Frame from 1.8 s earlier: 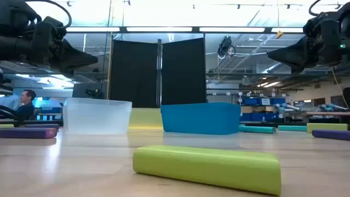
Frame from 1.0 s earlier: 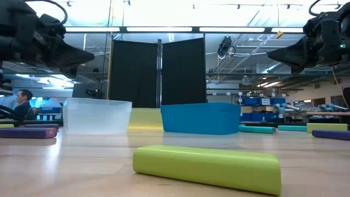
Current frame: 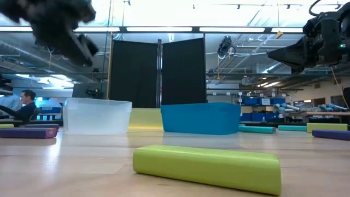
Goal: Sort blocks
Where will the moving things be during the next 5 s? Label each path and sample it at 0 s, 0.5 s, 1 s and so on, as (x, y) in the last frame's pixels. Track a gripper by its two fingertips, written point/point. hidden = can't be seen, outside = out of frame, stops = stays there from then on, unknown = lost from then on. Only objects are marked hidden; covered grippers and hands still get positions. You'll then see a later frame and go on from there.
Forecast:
purple block: (26, 133) (26, 133) (26, 133) (26, 133) (26, 133) (26, 133) (28, 130) (40, 89) (58, 68) (74, 76) (91, 84)
robot's left gripper: (89, 61)/(82, 56) (34, 88)/(12, 78) (29, 120)/(1, 123) (30, 132)/outside (25, 138)/outside (23, 140)/(9, 143) (28, 134)/(15, 136) (21, 102)/(5, 101) (83, 36)/(79, 34) (90, 68)/(90, 67) (90, 83)/(91, 82)

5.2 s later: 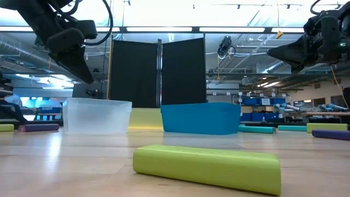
teal block: (256, 130) (256, 130) (256, 130) (256, 130) (256, 130) (256, 130) (256, 130) (256, 130) (257, 130) (250, 106) (241, 79)
robot's left gripper: (90, 83)/(91, 82) (69, 75)/(72, 75) (49, 80)/(46, 79) (47, 81)/(46, 79) (49, 80)/(47, 79) (51, 80)/(50, 78) stops
robot's right gripper: (269, 54)/(269, 54) (269, 54)/(269, 54) (269, 54)/(269, 54) (269, 55)/(269, 56) (262, 73)/(261, 79) (259, 106)/(261, 107) (260, 125)/(262, 124) (258, 136)/(260, 133) (258, 136)/(259, 135) (252, 112)/(254, 112) (224, 71)/(226, 72)

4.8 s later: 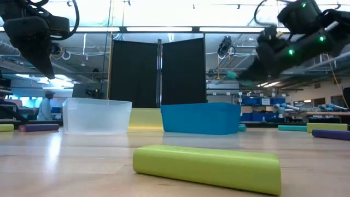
robot's left gripper: (52, 79)/(51, 78) (52, 79)/(52, 77) (53, 79)/(52, 77) (53, 79)/(52, 77) (60, 69)/(53, 63) outside outside outside outside outside outside
robot's right gripper: (235, 78)/(237, 79) (206, 77)/(208, 77) (200, 95)/(203, 95) (194, 60)/(198, 62) (196, 46)/(197, 49) (196, 48)/(198, 51) (195, 46)/(197, 47) (194, 42)/(195, 43) (193, 38)/(193, 39) stops

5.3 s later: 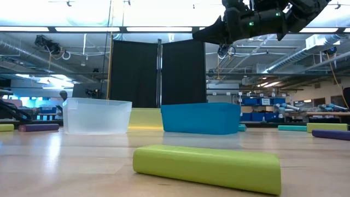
robot's right gripper: (192, 36)/(193, 38) (192, 33)/(193, 38) (191, 23)/(193, 28) (193, 15)/(195, 21) (195, 14)/(198, 20) (196, 13)/(199, 20) stops

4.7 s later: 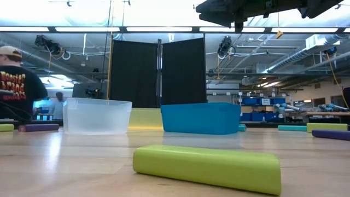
yellow-green block: hidden hidden hidden hidden (125, 43) (134, 59) (142, 75) (148, 89) (143, 95) (141, 96) hidden
robot's left gripper: outside outside outside (78, 35)/(68, 36) (134, 45)/(134, 47) (147, 70)/(149, 71) (150, 82)/(152, 83) (148, 93)/(151, 94) (141, 97)/(143, 98) stops
robot's right gripper: (196, 11)/(199, 17) (196, 10)/(199, 17) (196, 11)/(199, 17) (196, 9)/(199, 15) (196, 5)/(199, 11) (195, 7)/(199, 12) (203, 8)/(208, 10) (213, 24)/(218, 24) (213, 24)/(218, 25) (213, 24)/(218, 26) (223, 42)/(226, 44)

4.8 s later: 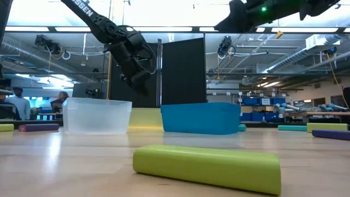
purple block: (336, 135) (336, 135) (336, 135) (336, 135) (336, 135) (336, 135) (335, 132) (318, 116) (266, 84) (212, 63) (165, 60)
robot's left gripper: (143, 95)/(147, 97) (144, 94)/(149, 95) (149, 89)/(154, 90) (152, 86)/(157, 87) (152, 86)/(157, 87) (152, 86)/(157, 87) (156, 81)/(161, 81) (158, 72)/(164, 71) (154, 51)/(160, 50) (136, 23)/(141, 20) (118, 16)/(124, 12)
robot's right gripper: (214, 30)/(218, 31) (259, 66)/(258, 71) (313, 91)/(313, 97) (324, 119)/(332, 118) (332, 141)/(344, 141) (339, 143)/(345, 143) (335, 139)/(340, 139) (317, 122)/(321, 123) (252, 79)/(255, 83) (205, 60)/(206, 65) (156, 46)/(157, 51)

